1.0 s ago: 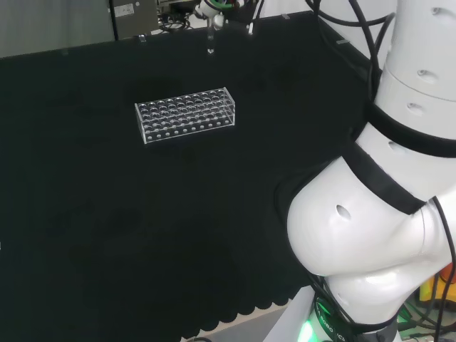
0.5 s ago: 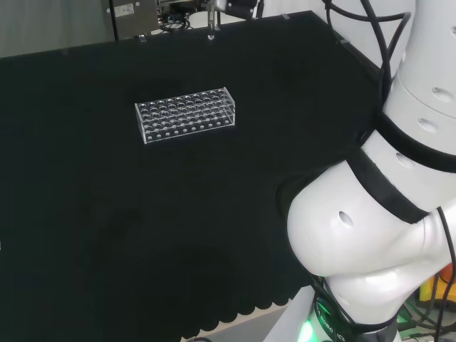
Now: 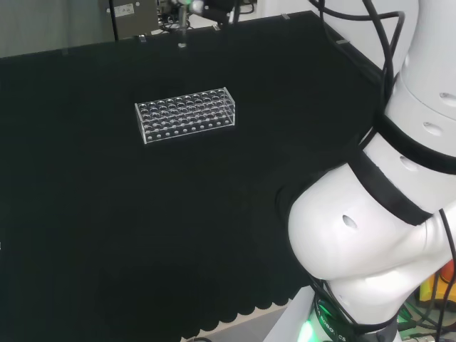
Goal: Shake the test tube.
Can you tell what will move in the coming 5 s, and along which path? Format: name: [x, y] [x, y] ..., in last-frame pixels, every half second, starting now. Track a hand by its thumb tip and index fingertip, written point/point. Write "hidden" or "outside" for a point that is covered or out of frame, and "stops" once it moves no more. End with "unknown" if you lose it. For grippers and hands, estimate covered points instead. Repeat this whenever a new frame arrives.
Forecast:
clear glass test tube: [183, 24] [154, 30] [207, 32] [274, 28] [266, 27] [212, 33] [172, 34] [208, 33] [267, 30] [262, 31] [211, 35]
robot hand: [193, 8]/[180, 3] [166, 10]/[152, 5] [215, 15]/[201, 8] [275, 14]/[264, 7] [268, 12]/[257, 6] [220, 14]/[207, 8] [184, 12]/[170, 7] [216, 10]/[204, 6] [268, 8]/[258, 5] [262, 8]/[253, 5] [219, 10]/[207, 7]

